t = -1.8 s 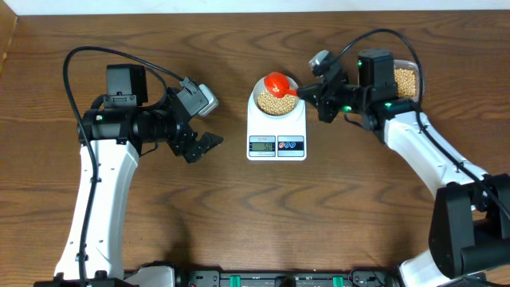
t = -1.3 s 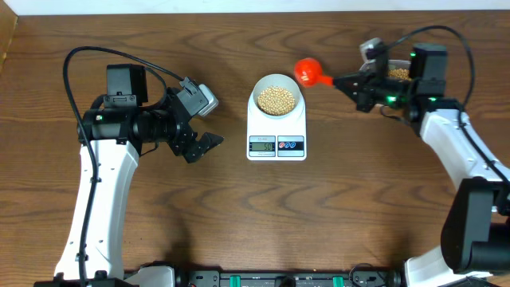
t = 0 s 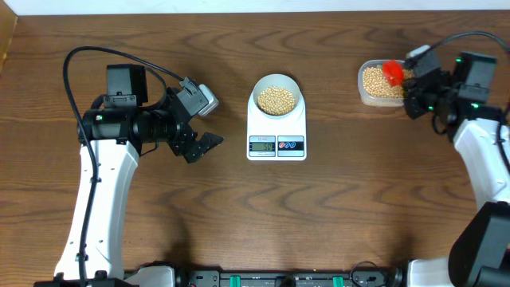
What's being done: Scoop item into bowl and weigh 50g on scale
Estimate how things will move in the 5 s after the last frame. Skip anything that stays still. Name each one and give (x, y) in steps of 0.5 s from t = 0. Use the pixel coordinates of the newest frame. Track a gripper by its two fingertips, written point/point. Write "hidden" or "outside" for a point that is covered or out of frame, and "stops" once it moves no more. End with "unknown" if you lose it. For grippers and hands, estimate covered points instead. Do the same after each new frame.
red measuring scoop: (400, 77) (400, 78) (402, 77) (414, 67) (416, 80) (390, 132) (360, 176) (359, 183) stops
robot's right gripper: (404, 83)/(404, 83) (401, 84)/(401, 84) (403, 83)/(403, 83) (414, 80)/(414, 80) (446, 86)/(446, 86) (396, 141)/(396, 141) (377, 186)/(377, 186) (373, 192)/(382, 198) (384, 170)/(395, 193) (390, 162)/(403, 181) (397, 150)/(412, 155)

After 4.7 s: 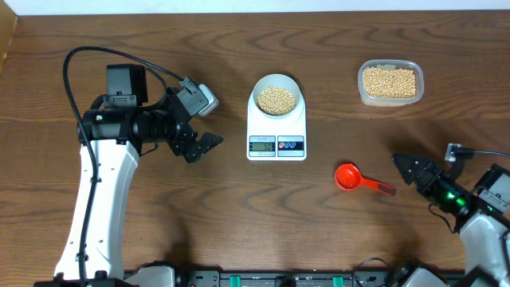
robot's right gripper: (395, 155)/(409, 167) (401, 147)/(408, 157) (401, 146)/(408, 158) (361, 157)/(397, 148) (359, 170)/(401, 155) (374, 163)/(419, 157) (378, 163)/(424, 157) stops

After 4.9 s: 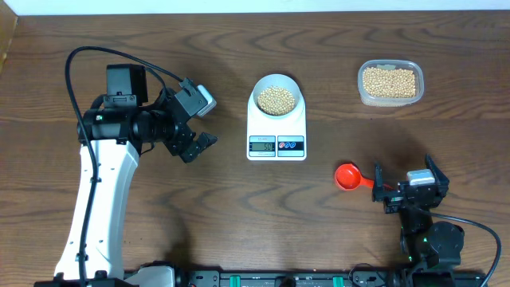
robot's left gripper: (191, 107)/(214, 139) (191, 107)/(214, 139) (190, 107)/(215, 136) (147, 134)/(176, 142) (140, 153)/(179, 168) (145, 132)/(184, 148) (158, 137)/(202, 142) (127, 179)/(177, 179) (111, 220)/(163, 216) (116, 191)/(162, 182) (141, 168)/(181, 161)

